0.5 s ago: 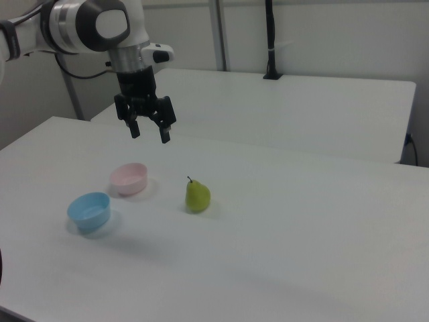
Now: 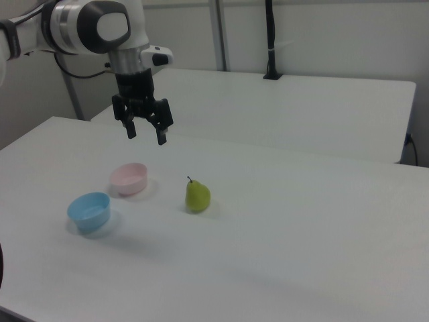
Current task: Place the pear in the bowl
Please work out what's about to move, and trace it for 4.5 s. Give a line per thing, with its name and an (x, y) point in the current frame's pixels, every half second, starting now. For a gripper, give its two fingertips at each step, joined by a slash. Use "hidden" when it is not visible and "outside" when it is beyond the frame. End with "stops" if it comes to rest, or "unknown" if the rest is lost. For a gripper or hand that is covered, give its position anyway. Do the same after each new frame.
green pear: (198, 197) (198, 197) (198, 197) (196, 191) (193, 177) (182, 168) (155, 170) (127, 171) (124, 174) (125, 176)
gripper: (163, 144)/(135, 138) (171, 145)/(144, 140) (193, 173)/(167, 170) (209, 198)/(183, 196) (207, 200)/(188, 199) (191, 160)/(172, 158) (139, 153)/(120, 152) (132, 173)/(115, 172) (135, 171)/(112, 168) (154, 140)/(130, 136)

